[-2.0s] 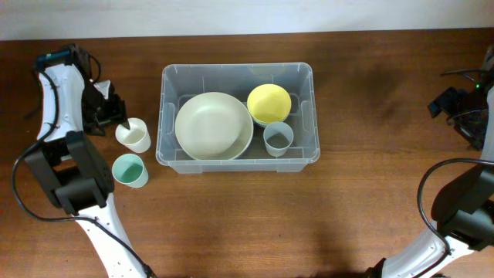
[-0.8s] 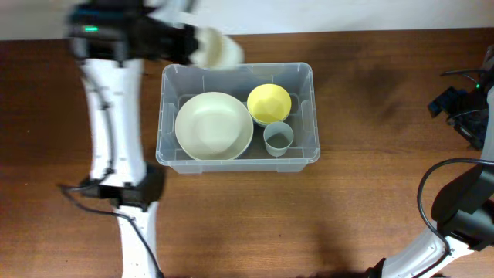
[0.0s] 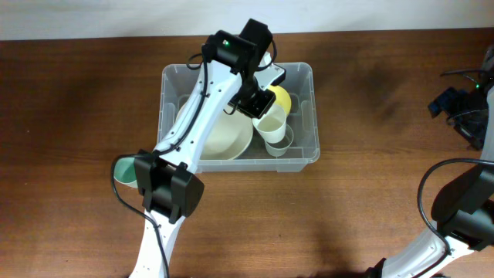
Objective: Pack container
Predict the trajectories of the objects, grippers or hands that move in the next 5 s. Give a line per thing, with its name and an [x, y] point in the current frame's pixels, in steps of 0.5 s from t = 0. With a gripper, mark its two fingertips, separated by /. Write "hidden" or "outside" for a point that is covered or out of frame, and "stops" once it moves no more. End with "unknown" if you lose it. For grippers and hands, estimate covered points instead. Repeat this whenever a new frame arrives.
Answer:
cream cup: [271, 124] [274, 128] [283, 137] [279, 135] stops
teal green cup: [130, 171] [130, 171] [130, 171] [130, 171] [130, 171] [130, 171] [131, 171] [132, 172] [165, 150] [214, 116] [255, 100]
robot's left gripper: [260, 115]/[260, 115] [261, 115]/[262, 115] [254, 107]/[272, 118] [171, 81]/[211, 90] [65, 108]/[110, 93] [83, 173]/[122, 151] [100, 194]/[137, 172] [103, 197]/[135, 176] [104, 180]/[104, 180] [104, 83]/[104, 82] [255, 107]/[255, 107]

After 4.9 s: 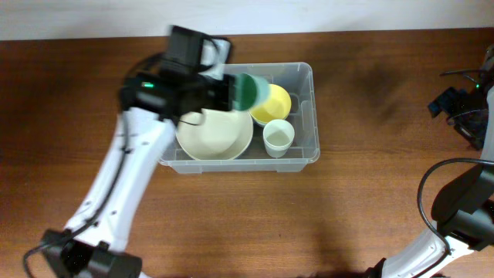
teal green cup: [250, 92] [269, 122] [271, 126] [276, 133] stops
robot's left gripper: [239, 95]/[239, 95] [255, 120]/[255, 120] [254, 120]/[257, 122] [247, 116]/[267, 124] [173, 95]/[213, 101] [140, 126]/[188, 126] [155, 127]/[199, 142] [128, 117]/[174, 129] [118, 157]/[165, 162] [123, 169]/[168, 174] [120, 176]/[165, 177]

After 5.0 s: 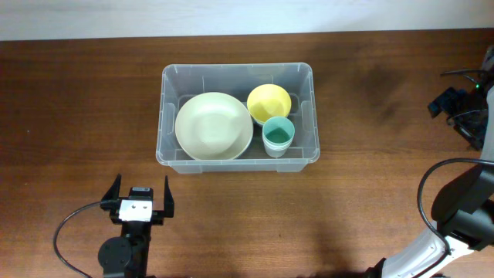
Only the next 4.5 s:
robot's right gripper: [437, 117]/[467, 145] [437, 117]/[467, 145] [437, 117]/[467, 145] [441, 95]/[470, 125] [383, 99]/[422, 118] [374, 151]/[417, 159] [361, 160]/[405, 161] [351, 166]/[393, 165] [348, 169]/[389, 168] [348, 169]/[389, 168]

